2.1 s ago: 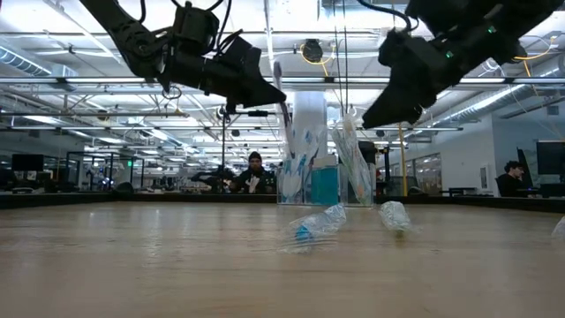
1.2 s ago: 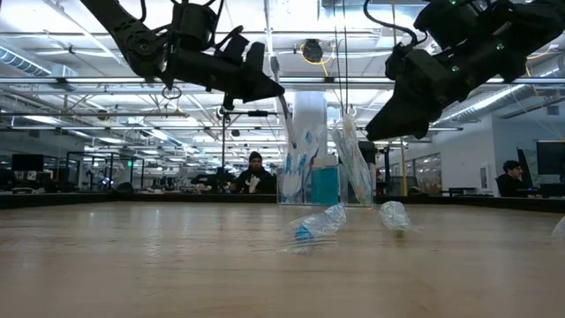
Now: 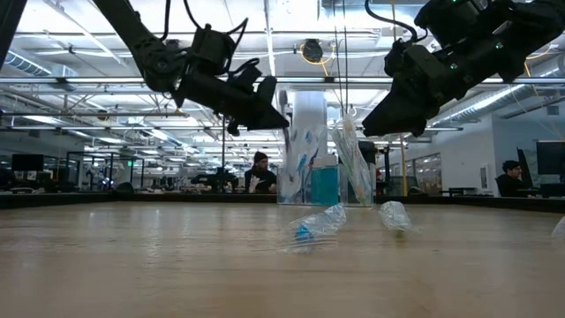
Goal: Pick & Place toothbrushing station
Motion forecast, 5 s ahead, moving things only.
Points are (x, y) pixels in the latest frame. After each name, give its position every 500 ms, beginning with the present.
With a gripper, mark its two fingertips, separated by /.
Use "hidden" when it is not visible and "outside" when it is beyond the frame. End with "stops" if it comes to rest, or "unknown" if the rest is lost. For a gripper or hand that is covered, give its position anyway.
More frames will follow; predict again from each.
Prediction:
wrapped purple toothbrush: (286, 137) (285, 148) (286, 152) (295, 155) (304, 157) (307, 159) (307, 159) (307, 159) (305, 159) stops
robot's left gripper: (288, 124)/(289, 124) (286, 137)/(287, 136) (282, 143)/(286, 141) (290, 125)/(296, 122) (300, 114)/(304, 112) (319, 112)/(323, 111) (319, 128)/(325, 127) (316, 124)/(324, 126) (315, 135)/(322, 134) (312, 141)/(313, 141) (306, 138)/(306, 138)
robot's right gripper: (364, 124)/(366, 132) (364, 124)/(366, 132) (364, 124)/(366, 132) (364, 124)/(366, 132) (362, 121)/(364, 129) (355, 108)/(356, 116) stops

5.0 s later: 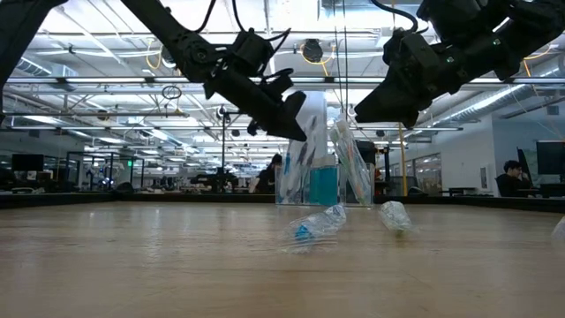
wrapped blue toothbrush: (316, 226) (316, 226) (316, 226) (316, 226) (316, 226) (316, 226) (317, 226) (319, 225) (286, 216) (254, 92) (249, 40)
wrapped green toothbrush: (395, 217) (395, 217) (395, 217) (395, 217) (395, 217) (395, 217) (395, 217) (395, 217) (421, 217) (430, 217) (430, 217)
robot's left gripper: (306, 138)/(306, 138) (292, 152)/(293, 152) (284, 159)/(286, 160) (280, 145)/(286, 150) (275, 136)/(281, 129) (281, 162)/(290, 154) (312, 182)/(326, 172) (321, 227)/(339, 220) (323, 215)/(324, 214) (288, 77)/(288, 77) (286, 13)/(286, 13)
robot's right gripper: (356, 110)/(357, 118) (356, 110)/(357, 118) (356, 110)/(357, 118) (356, 110)/(357, 118) (356, 110)/(357, 118) (356, 111)/(357, 119) (361, 115)/(362, 124) (370, 113)/(369, 124) (374, 108)/(372, 119) (359, 82)/(356, 95) (321, 18)/(312, 36)

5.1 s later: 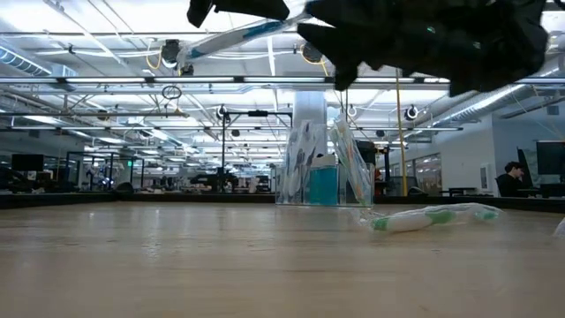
wrapped blue toothbrush: (249, 34) (247, 36) (252, 34) (255, 102) (258, 170) (260, 210) (259, 210) (258, 210) (258, 211) (259, 210) (257, 198)
robot's left gripper: (286, 14)/(286, 14) (286, 15)/(286, 15) (285, 16)/(286, 16) (270, 39)/(275, 33) (272, 45)/(273, 44) (243, 87)/(246, 85) (239, 189)/(242, 198) (245, 181)/(249, 183) (249, 198)/(249, 201) (248, 215)/(248, 219) (251, 209)/(252, 211)
robot's right gripper: (305, 10)/(298, 29) (290, 6)/(284, 24) (286, 18)/(286, 19) (283, 39)/(283, 39) (282, 52)/(282, 52) (283, 74)/(283, 77) (289, 116)/(292, 124) (289, 117)/(292, 125) (289, 117)/(292, 126) (289, 118)/(293, 127) (328, 126)/(328, 133)

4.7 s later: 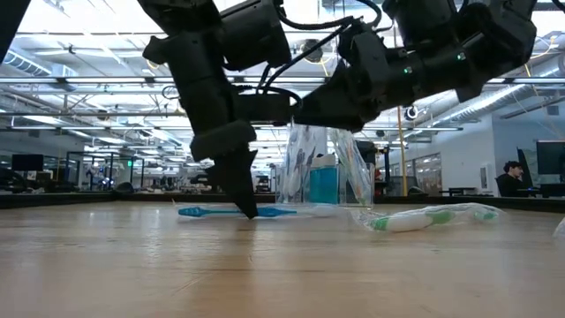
wrapped blue toothbrush: (260, 211) (256, 189) (258, 126) (260, 64) (260, 51) (259, 50) (259, 51) (260, 62) (289, 75) (327, 93) (351, 121)
robot's left gripper: (249, 214)/(249, 215) (251, 191)/(251, 191) (253, 79)/(253, 78) (264, 46)/(264, 46) (260, 53)/(260, 52) (260, 52)/(260, 50) (260, 53)/(260, 50) (258, 62)/(257, 57) (254, 84)/(252, 69) stops
robot's right gripper: (292, 113)/(295, 122) (348, 117)/(347, 125) (357, 106)/(353, 116) (305, 47)/(306, 62) (286, 25)/(285, 44) (253, 5)/(254, 26) (253, 26)/(253, 28) (252, 41)/(252, 42) (259, 73)/(260, 74) (325, 64)/(326, 64) (344, 99)/(345, 99)

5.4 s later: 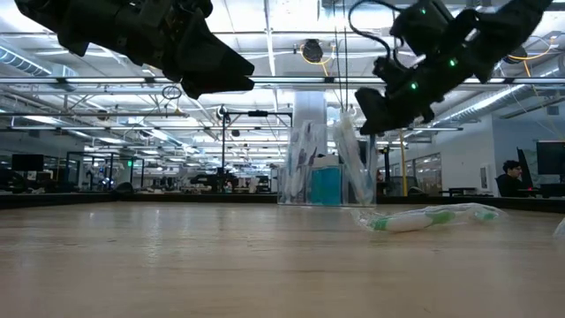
wrapped green toothbrush: (430, 217) (430, 217) (430, 217) (430, 217) (430, 217) (430, 217) (427, 218) (404, 199) (356, 148) (307, 97) (290, 81)
robot's left gripper: (254, 85)/(252, 70) (254, 85)/(252, 70) (254, 85)/(252, 70) (253, 83)/(251, 65) (253, 84)/(251, 65) (254, 83)/(251, 64) (254, 82)/(252, 63) (254, 81)/(253, 62) (258, 70)/(258, 43) (256, 74)/(250, 38) (281, 100)/(279, 66)
robot's right gripper: (364, 132)/(365, 132) (365, 147)/(366, 147) (361, 139)/(370, 141) (386, 154)/(397, 155) (402, 136)/(405, 140) (465, 164)/(447, 173) (470, 189)/(448, 192) (464, 236)/(445, 231) (400, 167)/(396, 165) (325, 93)/(322, 89) (310, 87)/(309, 84)

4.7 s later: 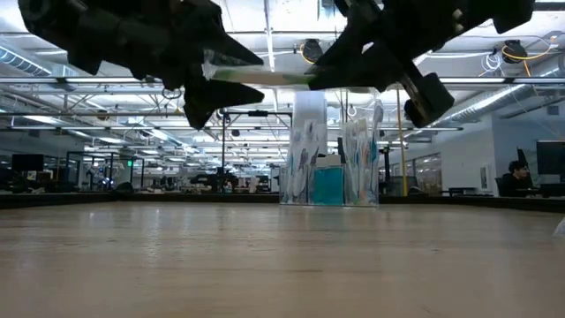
wrapped green toothbrush: (288, 77) (291, 83) (291, 83) (290, 80) (290, 91) (295, 93) (290, 73) (245, 15) (248, 11) (254, 13) (254, 13)
robot's left gripper: (261, 96)/(258, 65) (297, 103)/(296, 65) (307, 99)/(308, 75) (309, 92)/(308, 73) (308, 87)/(308, 85) (310, 89)/(310, 87) (312, 65)/(312, 64) (266, 1)/(266, 0) outside outside outside
robot's right gripper: (310, 83)/(308, 80) (310, 88)/(308, 85) (311, 88)/(309, 85) (310, 84)/(309, 81) (314, 88)/(308, 80) (328, 82)/(324, 72) (327, 44)/(324, 35) outside (299, 14)/(299, 20) (252, 20)/(254, 31) (249, 12)/(251, 26)

